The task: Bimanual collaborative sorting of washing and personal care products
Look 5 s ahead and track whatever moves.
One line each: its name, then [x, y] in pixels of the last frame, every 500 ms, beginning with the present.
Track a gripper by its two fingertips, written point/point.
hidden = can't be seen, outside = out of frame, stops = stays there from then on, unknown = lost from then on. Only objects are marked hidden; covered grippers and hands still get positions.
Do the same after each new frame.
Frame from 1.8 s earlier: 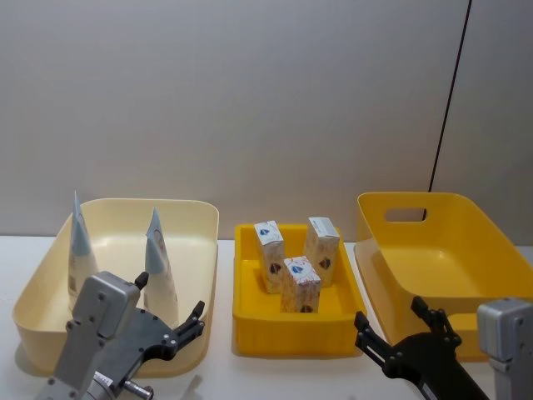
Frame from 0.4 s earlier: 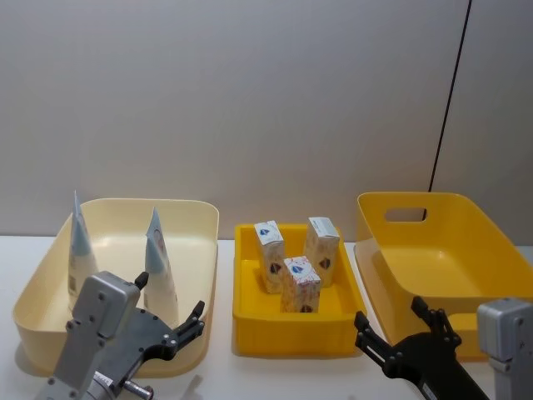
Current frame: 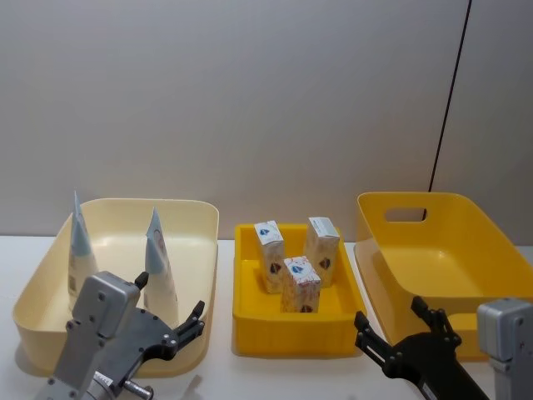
blue and white cleanser tube: [159, 272] [159, 272] [159, 272] [159, 272] [161, 272] [163, 272] [165, 272] [168, 241] [175, 214] [203, 204] [248, 219]
left gripper: [145, 274]/[201, 304] [125, 263]/[182, 288] [111, 257]/[166, 275] [117, 250]/[169, 266] [128, 250]/[170, 262] [141, 253]/[169, 260] [153, 255]/[169, 258] [156, 226]/[171, 230] [163, 200]/[178, 205] [189, 191]/[207, 198] [232, 202]/[250, 211]

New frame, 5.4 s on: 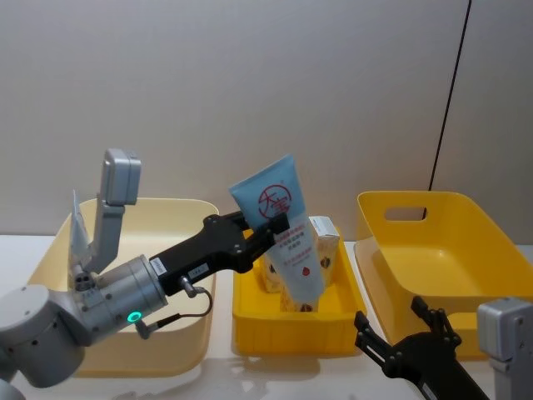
blue and white cleanser tube: [284, 232] [298, 233] [304, 233] [305, 233] [305, 233] [306, 233] [305, 233] [305, 233] [308, 233] [321, 230] [367, 216]
left gripper: [266, 212]/[285, 222] [280, 214]/[299, 224] [286, 214]/[305, 224] [287, 214]/[305, 224] [288, 215]/[306, 225] [288, 215]/[306, 225] [288, 215]/[306, 225] [288, 215]/[306, 225] [286, 214]/[309, 227] [282, 211]/[316, 231] [286, 206]/[319, 235]
right gripper: [360, 315]/[417, 300] [355, 314]/[413, 298] [341, 308]/[397, 287] [326, 299]/[383, 276] [311, 291]/[369, 266] [296, 283]/[355, 255] [293, 278]/[346, 253] [291, 273]/[337, 252] [295, 270]/[338, 252] [310, 265]/[350, 250] [354, 247]/[394, 239]

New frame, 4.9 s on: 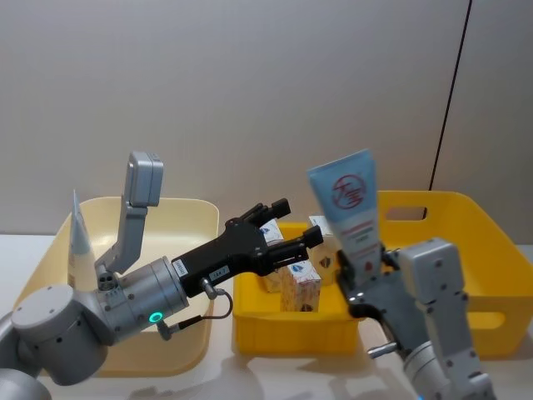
blue and white cleanser tube: [351, 223] [427, 190] [439, 200] [452, 211] [464, 234] [466, 280] stops
left gripper: [286, 206]/[319, 235] [286, 206]/[319, 235] [286, 205]/[319, 234] [286, 203]/[319, 232] [286, 202]/[319, 232] [286, 202]/[319, 232] [285, 203]/[319, 232] [284, 207]/[318, 236] [282, 211]/[317, 239] [261, 230]/[299, 259] [230, 251]/[273, 280]
right gripper: [341, 253]/[380, 245] [410, 221]/[450, 217] [421, 231]/[463, 228] [433, 241]/[475, 239] [436, 249]/[490, 246] [429, 251]/[500, 247] [431, 246]/[502, 243] [436, 231]/[505, 227] [440, 216]/[508, 211] [400, 262]/[462, 253] [364, 308]/[422, 294]

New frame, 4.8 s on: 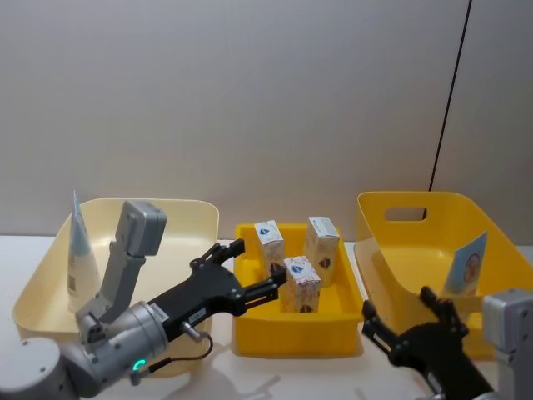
pink patterned soap box: [300, 291] [300, 291] [300, 291] [300, 291] [300, 291] [300, 291] [300, 291] [300, 291] [300, 291] [298, 285] [306, 260]
left gripper: [242, 245]/[283, 275] [212, 259]/[258, 288] [175, 270]/[227, 298] [147, 273]/[203, 302] stops
right gripper: [367, 304]/[426, 290] [360, 315]/[417, 300] [360, 315]/[416, 300] [346, 307]/[402, 290] [328, 288]/[383, 270] [311, 268]/[364, 252] [296, 267]/[348, 253] [281, 265]/[333, 255] [275, 264]/[320, 260] [282, 267]/[313, 261] [293, 241]/[323, 236]

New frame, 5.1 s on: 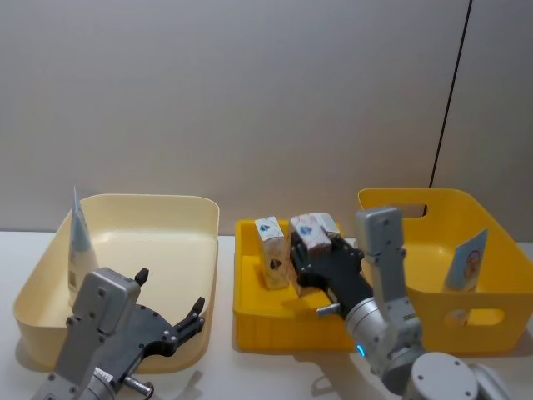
blue and white cleanser tube: [465, 281] [465, 281] [465, 281] [465, 281] [465, 281] [465, 281] [464, 281] [454, 277] [452, 276] [461, 282] [461, 281]
pink patterned soap box: [308, 254] [367, 204] [446, 161] [517, 158] [531, 178] [520, 210] [505, 239] [470, 286] [425, 279] stops
right gripper: [295, 234]/[326, 230] [358, 181]/[393, 182] [442, 136]/[481, 142] [519, 130]/[527, 136] [531, 149]/[531, 155] [513, 184]/[531, 189] [495, 214]/[528, 216] [480, 225]/[528, 228] [474, 223]/[531, 225] [472, 212]/[526, 213] [434, 247]/[488, 242]

